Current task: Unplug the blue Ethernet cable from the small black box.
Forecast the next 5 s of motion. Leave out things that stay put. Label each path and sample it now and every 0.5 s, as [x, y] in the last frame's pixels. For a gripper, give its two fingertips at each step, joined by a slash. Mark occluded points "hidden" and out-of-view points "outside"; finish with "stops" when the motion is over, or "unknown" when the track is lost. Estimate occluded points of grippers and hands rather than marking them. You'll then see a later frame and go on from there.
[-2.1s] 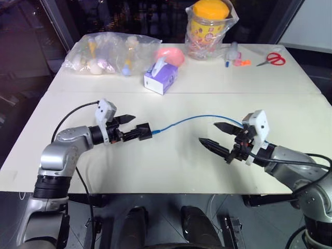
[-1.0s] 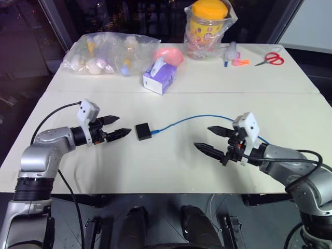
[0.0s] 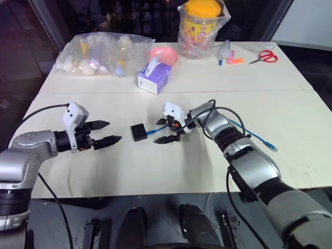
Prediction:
small black box: [139, 132] [148, 118] [161, 100] [174, 82] [167, 96] [166, 94] [165, 93] [171, 87] [167, 84] [168, 77] [164, 81]
blue Ethernet cable: [213, 117] [211, 125] [210, 135] [210, 145] [211, 152] [211, 154] [209, 157] [205, 160] [201, 159] [200, 153] [202, 155]
left gripper: [110, 123]/[122, 137] [120, 107]/[130, 123] [133, 85]/[139, 104] [145, 63]/[149, 85] [157, 66]/[153, 89] [162, 66]/[153, 90] [171, 78]/[162, 100] [163, 80]/[165, 90] [160, 80]/[164, 86] [162, 77]/[164, 79] [158, 81]/[160, 82]
right gripper: [156, 123]/[154, 142] [163, 119]/[161, 132] [176, 111]/[174, 119] [190, 103]/[188, 105] [186, 118]/[184, 120] [186, 118]/[184, 120] [183, 117]/[181, 119] [189, 110]/[184, 114] [213, 97]/[201, 109] [205, 80]/[193, 88] [191, 81]/[189, 83]

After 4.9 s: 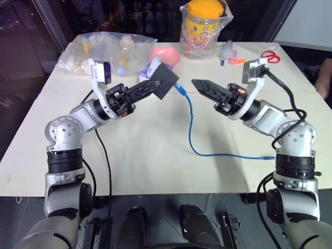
small black box: [163, 81] [164, 81] [166, 86] [164, 87] [162, 86] [162, 87] [163, 90] [166, 94] [168, 91] [165, 85] [166, 87]
left gripper: [158, 81]/[160, 82] [158, 81]/[160, 82] [160, 86]/[162, 88] [159, 87]/[161, 88] [157, 86]/[159, 87] [157, 87]/[159, 88] [158, 89]/[160, 91] [161, 92]/[163, 94] [163, 89]/[165, 91] [159, 84]/[161, 85] [160, 87]/[162, 88]
right gripper: [193, 80]/[191, 81] [185, 87]/[182, 90] [181, 89]/[178, 91] [178, 89]/[177, 90] [180, 91]/[178, 92] [177, 91]/[175, 92] [178, 94]/[175, 95] [182, 100]/[178, 102] [189, 99]/[186, 101] [196, 96]/[193, 97] [190, 95]/[187, 97]

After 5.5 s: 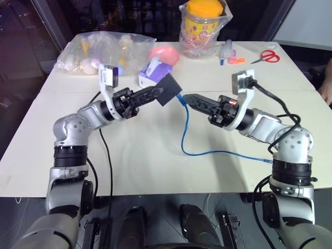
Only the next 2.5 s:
small black box: [168, 90] [169, 90] [169, 90] [154, 81] [177, 87] [178, 98]
blue Ethernet cable: [201, 154] [201, 154] [201, 154] [208, 152] stops
left gripper: [161, 89]/[163, 90] [162, 89]/[165, 90] [162, 89]/[165, 90] [148, 81]/[150, 83] [173, 85]/[176, 89] [175, 97]/[179, 101]
right gripper: [185, 94]/[182, 97] [183, 96]/[180, 100] [179, 95]/[177, 97] [193, 104]/[191, 105] [222, 106]/[219, 108] [232, 107]/[215, 112]

